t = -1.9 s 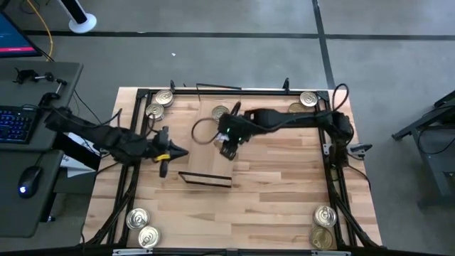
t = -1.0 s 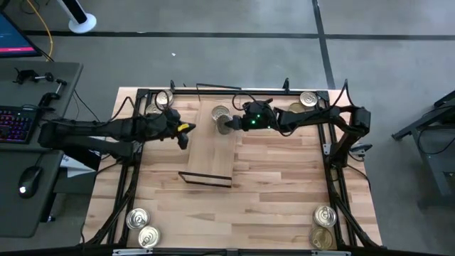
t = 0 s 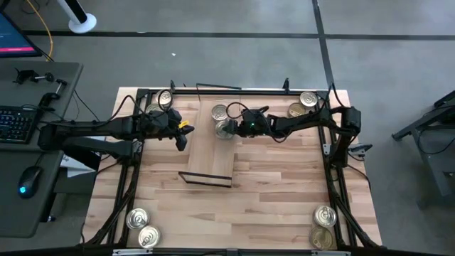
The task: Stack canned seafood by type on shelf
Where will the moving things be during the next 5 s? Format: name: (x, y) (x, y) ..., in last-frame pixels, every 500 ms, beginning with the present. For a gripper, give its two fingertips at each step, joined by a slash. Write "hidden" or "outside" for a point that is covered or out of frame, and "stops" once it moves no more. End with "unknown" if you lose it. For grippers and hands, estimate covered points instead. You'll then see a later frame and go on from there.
robot's left gripper: (194, 128)/(194, 128) (193, 129)/(193, 129) (191, 140)/(191, 140) (181, 152)/(181, 152) (182, 168)/(182, 168) (185, 178)/(185, 178) (193, 180)/(193, 180) (199, 179)/(199, 179) (186, 152)/(186, 152) (182, 173)/(182, 173) (189, 172)/(189, 172)
robot's right gripper: (223, 128)/(230, 130) (222, 125)/(231, 126) (226, 137)/(234, 131) (248, 151)/(248, 150) (261, 162)/(261, 162) (255, 157)/(255, 157) (254, 156)/(254, 156) (260, 153)/(260, 153) (260, 150)/(260, 150) (261, 169)/(261, 169) (292, 208)/(292, 208)

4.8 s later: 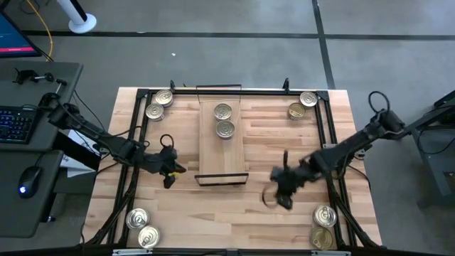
silver can with blue label: (324, 217) (324, 217) (324, 217) hidden hidden hidden (263, 217) (260, 218) stops
robot's left gripper: (186, 171)/(186, 171) (186, 185)/(186, 185) (188, 204)/(188, 204) (210, 203)/(210, 203) (212, 211)/(212, 211) (214, 206)/(214, 206) (226, 208)/(226, 208) (228, 217)/(228, 217) (247, 224)/(247, 224) (252, 219)/(252, 219) (252, 218)/(252, 218)
robot's right gripper: (275, 198)/(275, 198) (309, 215)/(309, 215) (322, 216)/(322, 216) (323, 216)/(323, 216) (318, 216)/(318, 216) (291, 214)/(291, 214) (257, 220)/(257, 220) (254, 228)/(254, 228) (269, 223)/(269, 223) (276, 216)/(276, 216) (271, 217)/(271, 217)

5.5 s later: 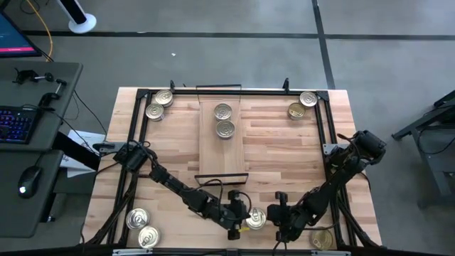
silver can with blue label: (255, 218) (250, 222) (247, 220) (245, 218) (247, 214) (247, 211) (246, 207) (246, 204) (245, 206) (245, 207) hidden
robot's left gripper: (249, 218)/(249, 218) (242, 221)/(242, 221) (231, 219)/(231, 219) (225, 210)/(225, 210) (213, 208)/(213, 208) (212, 221)/(212, 221) (210, 224)/(210, 224) (210, 227)/(210, 227) (212, 226)/(212, 226) stops
robot's right gripper: (267, 219)/(267, 219) (258, 226)/(258, 226) (250, 230)/(250, 230) (246, 223)/(246, 223) (245, 224)/(245, 224) (247, 216)/(258, 211) (238, 212)/(255, 209) (240, 211)/(257, 210) (238, 216)/(254, 215) (242, 214)/(252, 213) (246, 215)/(254, 212)

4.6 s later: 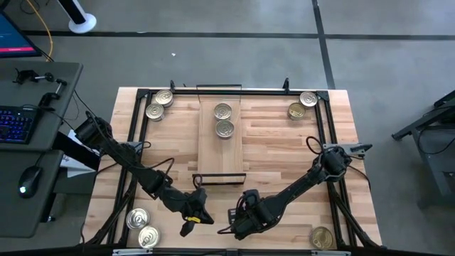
silver can with blue label: (245, 207) hidden hidden hidden hidden hidden (225, 107) (225, 105) (223, 106) stops
robot's left gripper: (213, 224)/(213, 224) (213, 224)/(213, 224) (203, 241)/(203, 241) (187, 241)/(187, 241) (178, 208)/(178, 208) (182, 171)/(182, 171) (192, 140)/(192, 140) (193, 130)/(193, 130) (194, 131)/(194, 131) stops
robot's right gripper: (243, 214)/(251, 213) (249, 213)/(258, 211) (262, 213)/(269, 207) (282, 214)/(288, 207) (272, 173)/(279, 171) (245, 119)/(250, 121) (230, 100)/(233, 103) (226, 101)/(229, 105) (224, 104)/(228, 109) (220, 110)/(226, 113) (224, 109)/(231, 111)

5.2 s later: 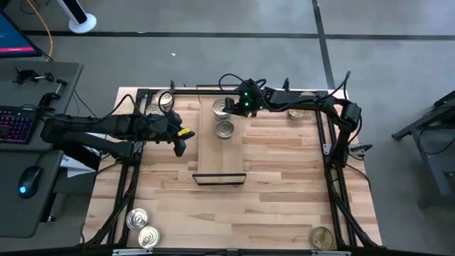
gold can with green label: (296, 112) (296, 112) (296, 112) hidden hidden hidden hidden hidden (262, 194) (237, 212) (238, 213)
robot's left gripper: (194, 134)/(194, 134) (194, 134)/(194, 134) (181, 150)/(181, 150) (166, 199)/(166, 199) (179, 195)/(179, 195) (184, 193)/(184, 193) (175, 208)/(175, 208) (172, 220)/(172, 220) (196, 232)/(196, 232) (214, 232)/(214, 232) (227, 217)/(227, 217)
robot's right gripper: (223, 111)/(230, 113) (233, 113)/(240, 112) (243, 132)/(250, 127) (272, 146)/(273, 145) (288, 117)/(288, 117) (298, 113)/(298, 113) (289, 134)/(289, 134) (279, 176)/(279, 176) (265, 201)/(265, 201) (241, 214)/(241, 214) (267, 218)/(267, 218)

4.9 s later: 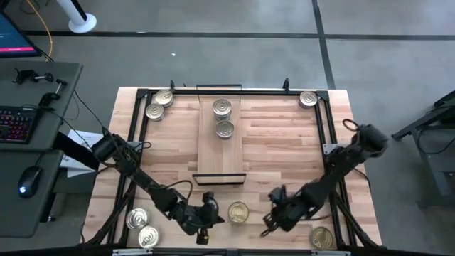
robot's left gripper: (225, 221)/(225, 221) (231, 213)/(231, 213) (233, 215)/(233, 215) (231, 215)/(231, 215) (228, 219)/(228, 219) (228, 217)/(228, 217) (229, 218)/(229, 218) (228, 226)/(228, 226) (229, 225)/(229, 225) (207, 219)/(207, 219) (197, 215)/(197, 215)
robot's right gripper: (271, 217)/(271, 217) (257, 209)/(257, 209) (257, 208)/(257, 208) (246, 208)/(246, 208) (240, 213)/(240, 213) (237, 216)/(237, 216) (236, 217)/(236, 217) (235, 223)/(235, 223) (234, 217)/(237, 211) (234, 219)/(243, 210) (231, 214)/(240, 206)

